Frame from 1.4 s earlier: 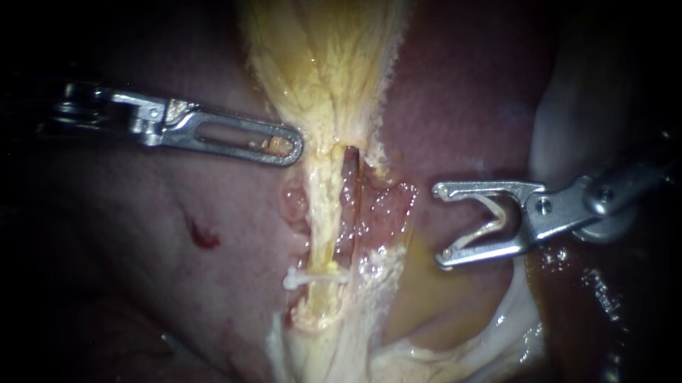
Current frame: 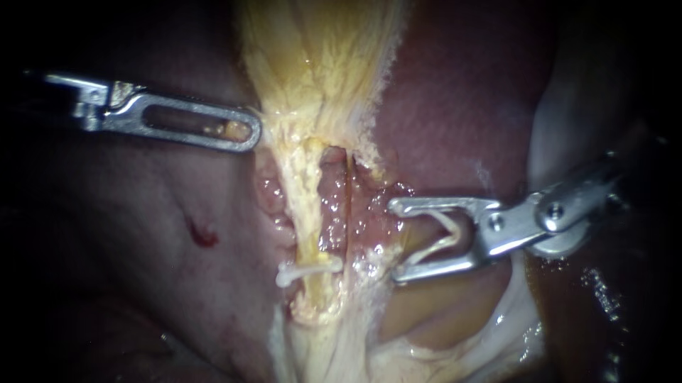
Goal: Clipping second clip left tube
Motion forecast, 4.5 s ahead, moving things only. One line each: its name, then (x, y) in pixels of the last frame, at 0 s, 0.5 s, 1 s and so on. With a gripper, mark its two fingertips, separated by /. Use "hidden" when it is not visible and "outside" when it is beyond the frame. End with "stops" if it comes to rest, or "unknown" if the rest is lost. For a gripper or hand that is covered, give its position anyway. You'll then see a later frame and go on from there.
white surgical clip: (433, 238) (408, 243) (383, 248) (357, 253) (324, 268) (306, 279) (295, 294) (290, 313) (294, 320) (286, 318)
white surgical clip: (308, 270) (308, 270) (308, 270) (308, 271) (305, 274) (296, 281) (289, 293) (284, 309) (286, 313) (288, 316)
yellowish duct tube: (308, 223) (308, 223) (309, 223) (308, 223) (306, 224) (298, 228) (293, 234) (290, 245) stops
right gripper: (389, 205)/(393, 276) (368, 214)/(371, 280) (347, 222)/(348, 284) (323, 230)/(322, 288) (297, 242)/(290, 304) (273, 256)/(272, 312) (253, 273)/(264, 331) (242, 292)/(262, 353) (244, 299)/(265, 359) (243, 311)/(253, 337)

